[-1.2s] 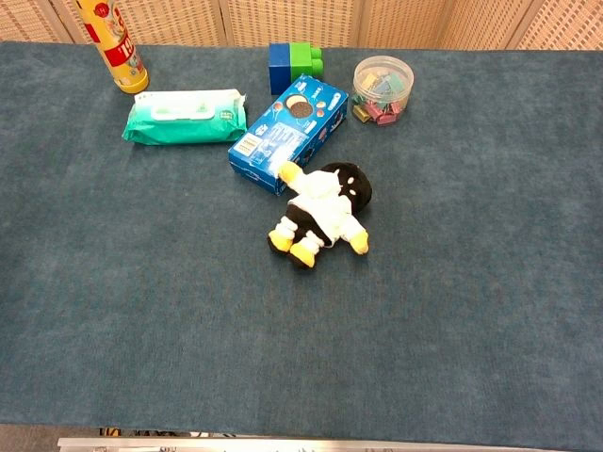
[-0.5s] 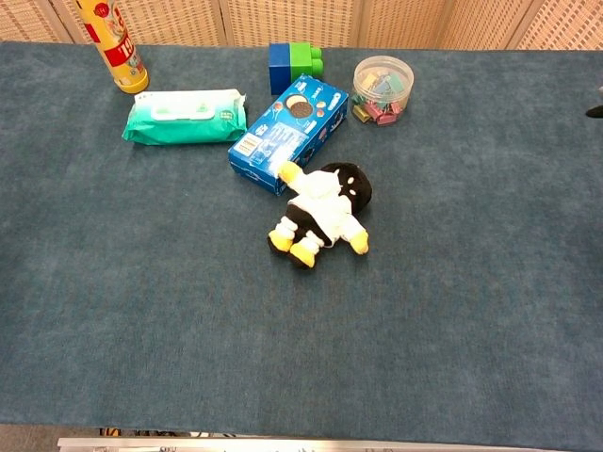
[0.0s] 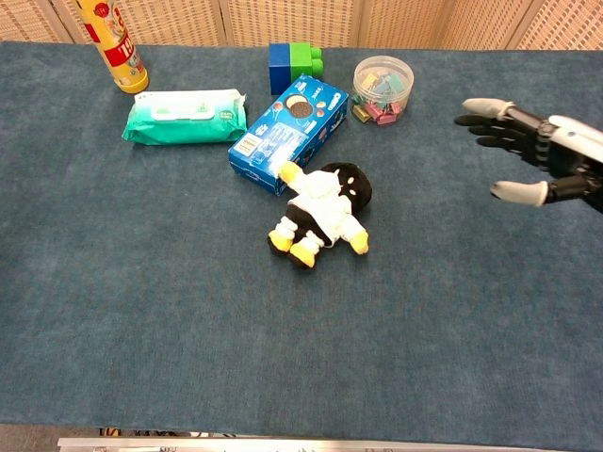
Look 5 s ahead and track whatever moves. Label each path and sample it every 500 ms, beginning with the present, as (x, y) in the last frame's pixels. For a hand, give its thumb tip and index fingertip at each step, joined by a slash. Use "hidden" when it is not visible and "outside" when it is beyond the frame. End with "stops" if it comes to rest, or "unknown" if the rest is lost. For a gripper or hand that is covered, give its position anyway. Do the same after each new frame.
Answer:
black and white plush doll: (321, 212) (321, 212) (321, 212) (319, 216) (317, 220) (316, 221) (314, 228) stops
five-fingered robot hand: (492, 189)/(464, 105) (405, 160)/(377, 116) (355, 164)/(336, 130) (343, 180)/(323, 145) (345, 194)/(319, 154) (332, 195)/(309, 157) (337, 208)/(312, 165) (339, 210)/(315, 164) (358, 215)/(329, 161) (448, 206)/(415, 121) (526, 201)/(498, 85)

